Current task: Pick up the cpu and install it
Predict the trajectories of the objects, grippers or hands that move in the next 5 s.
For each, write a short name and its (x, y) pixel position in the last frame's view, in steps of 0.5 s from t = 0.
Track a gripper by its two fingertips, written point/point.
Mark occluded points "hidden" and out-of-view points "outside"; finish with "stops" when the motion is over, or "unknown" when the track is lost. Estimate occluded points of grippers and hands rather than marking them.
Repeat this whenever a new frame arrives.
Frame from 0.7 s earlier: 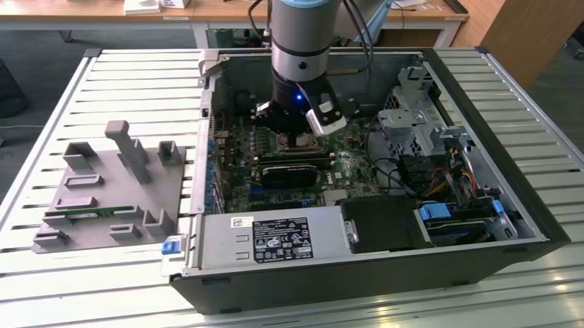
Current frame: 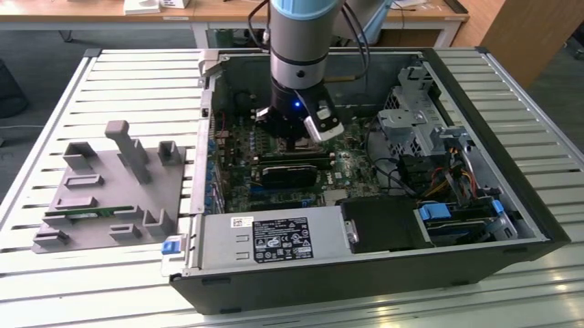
gripper: (290, 152)/(290, 152) (290, 155)/(290, 155) (290, 155)/(289, 155) (289, 159)/(289, 159) (285, 158)/(285, 158) (282, 157)/(281, 157) (280, 156)/(280, 156) stops

